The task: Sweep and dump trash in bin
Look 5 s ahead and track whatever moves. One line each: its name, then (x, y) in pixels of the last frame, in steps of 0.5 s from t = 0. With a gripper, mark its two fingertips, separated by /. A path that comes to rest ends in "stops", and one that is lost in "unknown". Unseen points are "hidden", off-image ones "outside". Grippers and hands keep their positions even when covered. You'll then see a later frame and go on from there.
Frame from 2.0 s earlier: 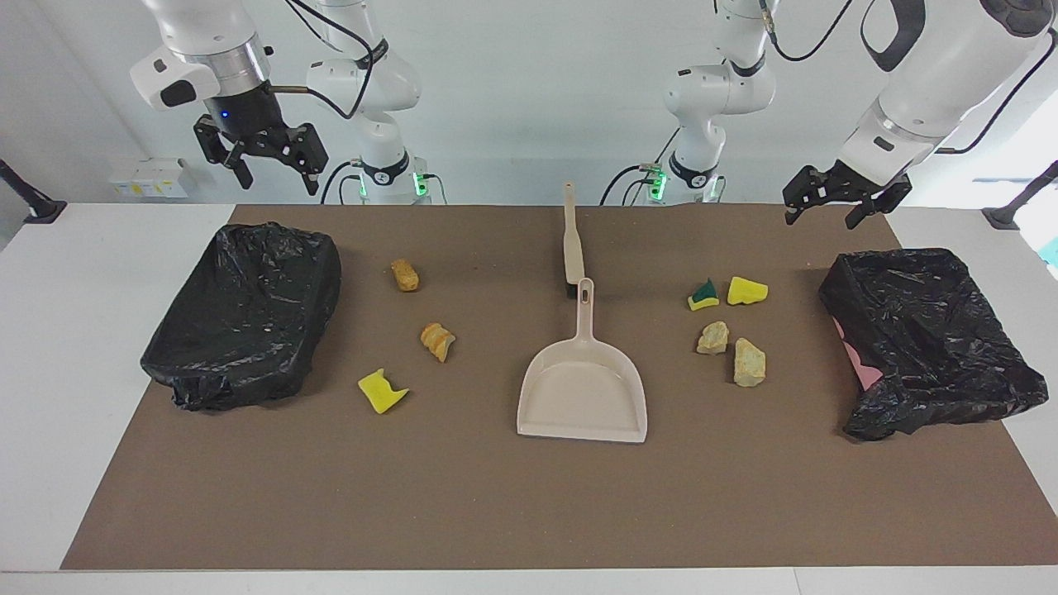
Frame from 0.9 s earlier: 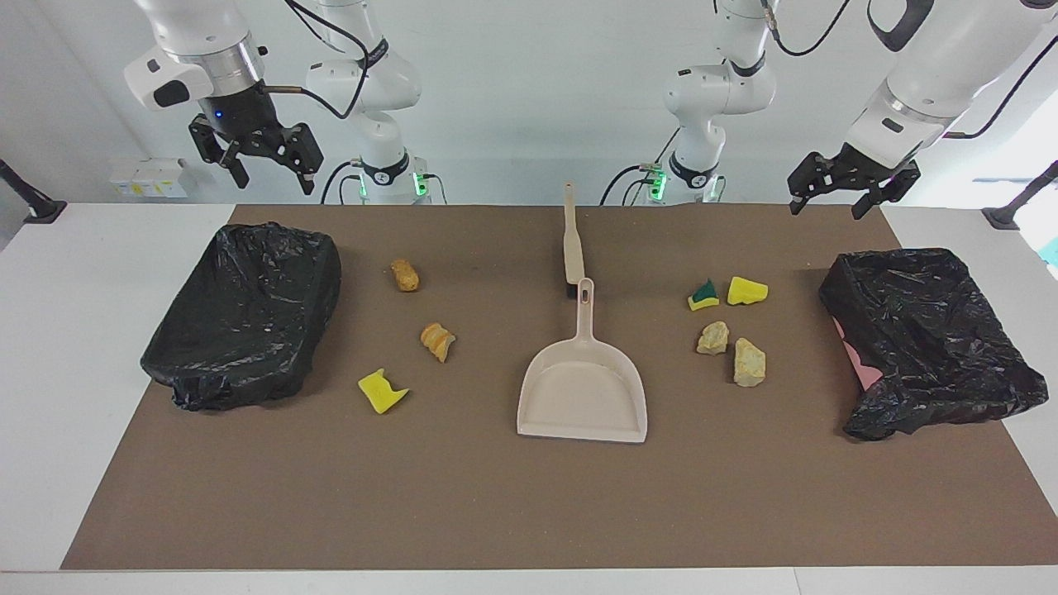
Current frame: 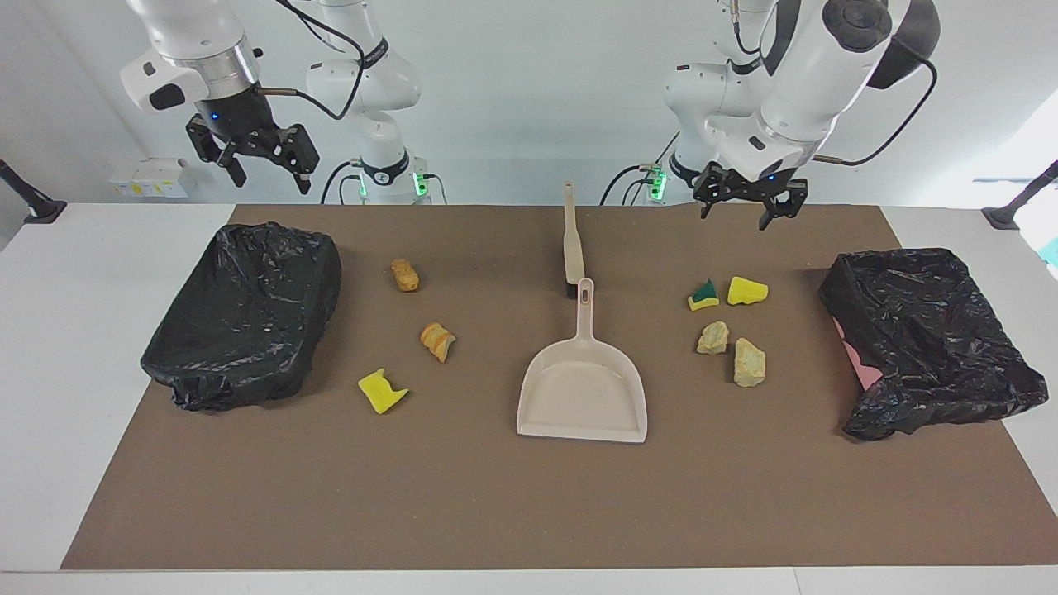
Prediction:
beige dustpan: (582, 383) (582, 383) (582, 383) (582, 383) (582, 383) (582, 383) (582, 383) (583, 385) (566, 394) (529, 397) (539, 353)
beige hand brush: (572, 246) (572, 246) (572, 246) (572, 246) hidden hidden hidden hidden hidden (655, 277) (728, 281)
robot's left gripper: (706, 215)/(760, 225) (633, 213)/(683, 220) (581, 209)/(626, 215) (553, 217)/(593, 220) (549, 218)/(587, 220) (553, 218)/(583, 219) (559, 220)/(581, 221) (567, 223)/(577, 223) (587, 229)/(598, 228) (639, 245)/(650, 243) (698, 251)/(708, 247)
robot's right gripper: (244, 183)/(304, 190) (251, 190)/(311, 196) (320, 249)/(376, 255) (437, 307)/(490, 308) (522, 327)/(571, 329) (558, 337)/(605, 338) (569, 325)/(611, 325) (568, 324)/(591, 324) (560, 331)/(576, 332) (492, 330)/(508, 326) (470, 322)/(479, 310)

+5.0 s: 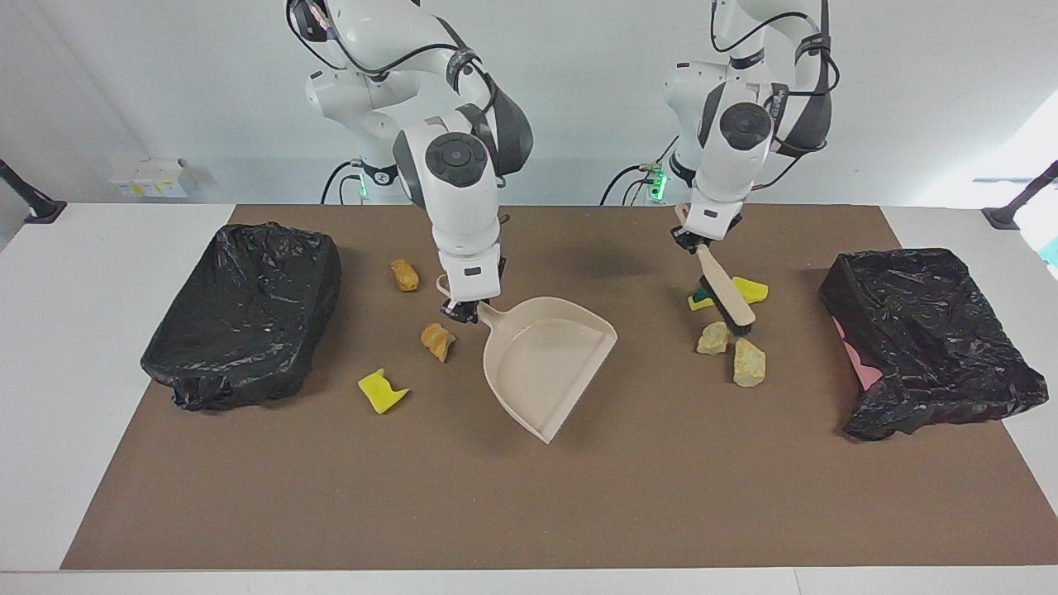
beige dustpan: (541, 355) (545, 348) (559, 347) stops
beige hand brush: (721, 283) (747, 275) (750, 271) (729, 276) (701, 295) (679, 334) (719, 336) (792, 340) (750, 339) (689, 334) (607, 311)
small green and yellow sponge piece: (703, 296) (702, 296) (701, 296) (680, 298) (658, 300) (653, 312) (653, 314) (653, 314) (653, 314) (653, 314) (637, 319)
yellow sponge piece with green backing: (746, 291) (742, 291) (737, 292) (712, 300) (683, 321) (656, 359) (655, 359) (655, 359) (655, 359) (640, 354) (568, 320)
small pale bread piece: (712, 339) (712, 339) (712, 339) (712, 339) (704, 350) (678, 388) (681, 390) (681, 390) (681, 390) (665, 396) (634, 386)
large pale bread piece with golden crust: (749, 362) (749, 362) (749, 362) (749, 362) (749, 362) (749, 370) (749, 370) (749, 370) (728, 370) (669, 361) (582, 340)
robot's left gripper: (692, 251)/(703, 247) (740, 244)/(749, 237) (732, 239)/(740, 233) (693, 251)/(701, 245) (666, 275)/(674, 270) (640, 310)/(647, 304) (684, 304)/(694, 300) (762, 305)/(773, 303) (734, 304)/(746, 304) (682, 302)/(693, 303) (604, 278)/(616, 280)
robot's right gripper: (472, 320)/(483, 308) (481, 328)/(485, 314) (497, 341)/(499, 328) stops

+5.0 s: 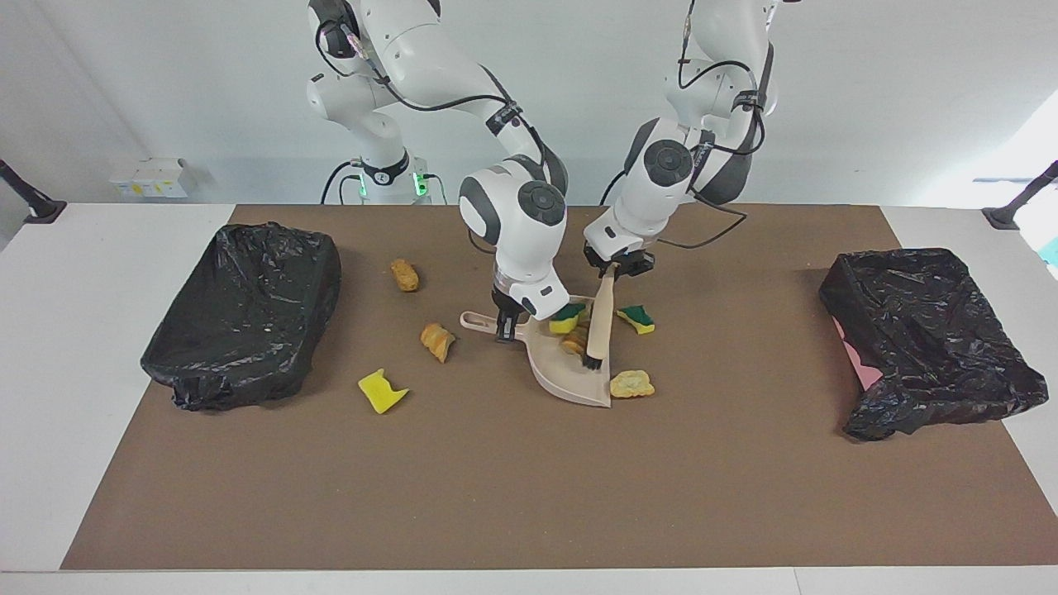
beige hand brush: (602, 309) (611, 312) (674, 301) (648, 288) (605, 303) (605, 313) (643, 345) (658, 359) (624, 340) (618, 330) (658, 333)
small green and yellow sponge piece: (636, 319) (636, 319) (636, 319) (635, 319) (589, 333) (585, 343) (601, 354) (592, 342) stops
small pale bread piece: (632, 385) (632, 388) (632, 388) (632, 388) (632, 388) (632, 388) (632, 388) (620, 385) (586, 376) (571, 372) (572, 372)
large pale bread piece with golden crust: (577, 339) (567, 340) (567, 340) (567, 340) (559, 345) (551, 348) stops
robot's left gripper: (601, 276)/(612, 279) (601, 276)/(613, 277) (651, 270)/(661, 268) (623, 263)/(632, 259) (582, 275)/(592, 273) (580, 282)/(590, 281) (631, 309)/(643, 309) (653, 329)/(665, 330) (613, 302)/(625, 305) (617, 302)/(629, 303) (645, 298)/(657, 298)

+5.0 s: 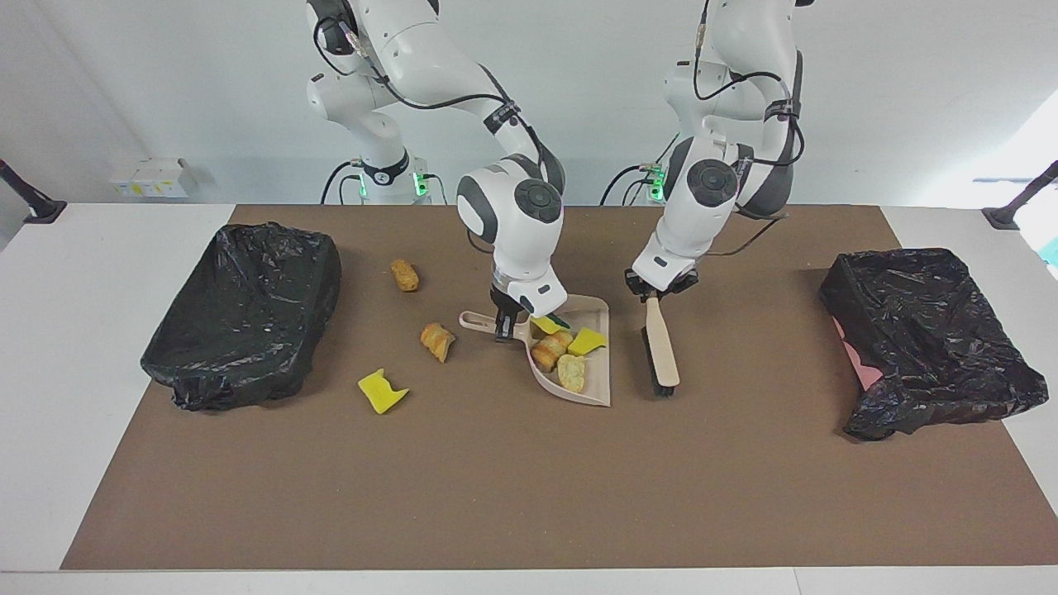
beige dustpan: (564, 347) (559, 347) (484, 322) (373, 301) (261, 281) (235, 275) (230, 266) (213, 262) (207, 254) (207, 257) (268, 289)
beige hand brush: (658, 336) (664, 300) (626, 272) (612, 270) (599, 268) stops
small green and yellow sponge piece: (587, 342) (582, 344) (515, 322) (405, 300) (292, 279) (272, 275) (291, 271) (294, 272) (296, 273) (296, 273) hidden
yellow sponge piece with green backing: (549, 321) (544, 322) (476, 294) (364, 272) (251, 251) (228, 247) (282, 248) (277, 249) stops
small pale bread piece: (572, 372) (567, 374) (489, 353) (372, 333) (253, 312) (249, 305) (270, 295) (290, 300) (293, 302) (293, 302) hidden
large pale bread piece with golden crust: (550, 349) (546, 350) (473, 325) (358, 305) (243, 284) (226, 278) (251, 273) (260, 281) (264, 284) (264, 284) hidden
robot's left gripper: (643, 300)/(655, 300) (646, 267)/(657, 266) (609, 242)/(619, 241) (585, 245)/(598, 244) (573, 268)/(611, 261) (615, 300)/(656, 295) (679, 310)/(725, 311) (742, 299)/(793, 303) (780, 271)/(832, 274) (795, 240)/(850, 242) (795, 235)/(851, 237)
robot's right gripper: (500, 341)/(501, 328) (496, 341)/(498, 329) (414, 309)/(420, 296) (303, 284)/(311, 271) (177, 265)/(187, 251) (149, 257)/(158, 245) (155, 244)/(159, 231) (152, 232)/(155, 218) (136, 217)/(140, 203) (131, 216)/(136, 202) (189, 246)/(200, 234)

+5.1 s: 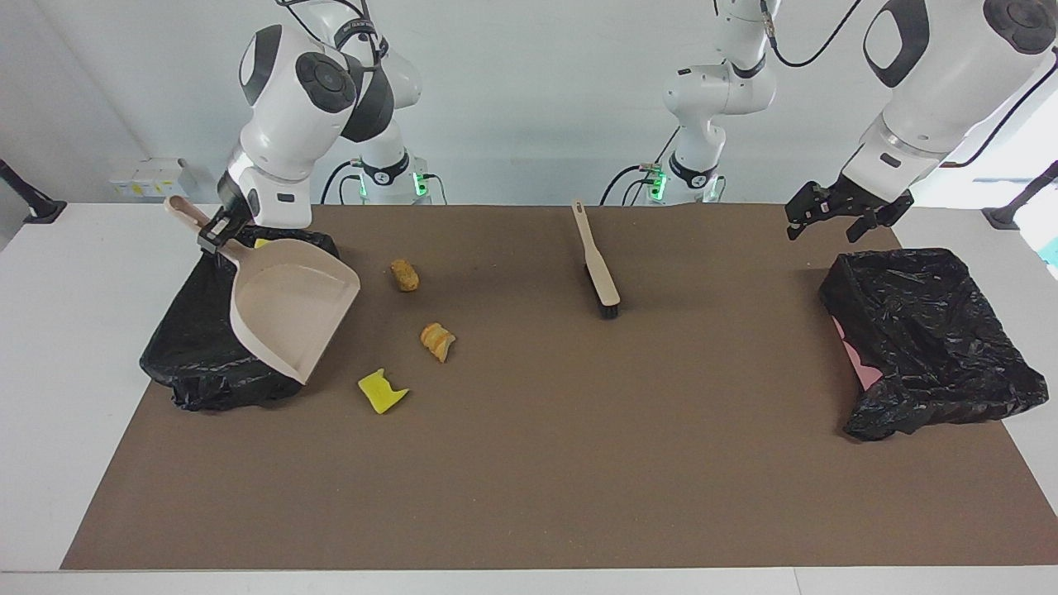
beige dustpan: (284, 297) (364, 338) (468, 383) (562, 408) (619, 406) stops
robot's left gripper: (794, 235)/(849, 237) (790, 230)/(844, 232) (790, 230)/(844, 232) (790, 230)/(844, 231) (790, 231)/(844, 232) (791, 233)/(846, 234) (790, 234)/(845, 235) (769, 258)/(823, 261) (700, 299)/(751, 297) (623, 323)/(671, 321) (584, 335)/(629, 332)
robot's right gripper: (209, 252)/(221, 241) (307, 279)/(324, 272) (434, 309)/(452, 307) (548, 341)/(565, 340) (596, 342)/(611, 340) (600, 337)/(614, 335) (589, 341)/(614, 338) (582, 306)/(614, 302) (585, 251)/(614, 247) (577, 231)/(604, 226) (569, 227)/(596, 222)

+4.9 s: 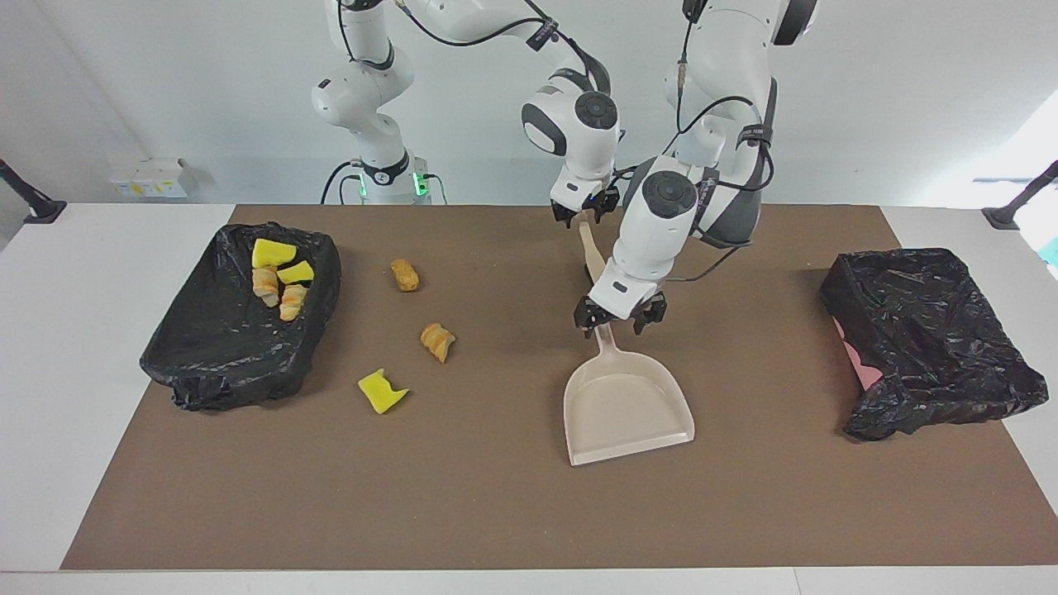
beige dustpan: (625, 400) (625, 400) (621, 403) (648, 416) (680, 420) (665, 405) (638, 358) (615, 336) (581, 326) (571, 319) (567, 318)
beige hand brush: (598, 268) (596, 264) (586, 249) (530, 223) (456, 214) (401, 221) (399, 233) (410, 275) (429, 311) (491, 303) (527, 297)
golden brown bread piece: (405, 274) (405, 274) (405, 274) (405, 274) (405, 274) (405, 274) (405, 274) (430, 293) (454, 307) (502, 296) (526, 291)
ridged golden croissant piece: (436, 340) (436, 340) (436, 340) (436, 340) (436, 340) (436, 340) (436, 340) (440, 341) (454, 344) (528, 329) (569, 321)
robot's left gripper: (589, 335)/(635, 332) (579, 333)/(621, 331) (594, 336)/(609, 335) (615, 344)/(631, 343) (672, 339)/(689, 341) (693, 331)/(710, 340) (701, 315)/(710, 329) (677, 307)/(682, 320) (633, 294)/(639, 306) (624, 283)/(631, 294) (620, 289)/(625, 300)
robot's right gripper: (570, 226)/(597, 221) (572, 228)/(597, 223) (574, 218)/(584, 216) (529, 184)/(540, 184) (464, 171)/(475, 176) (426, 178)/(435, 185) (424, 194)/(433, 200) (428, 239)/(437, 243) (434, 278)/(444, 280) (488, 263)/(499, 262) (531, 250)/(542, 248)

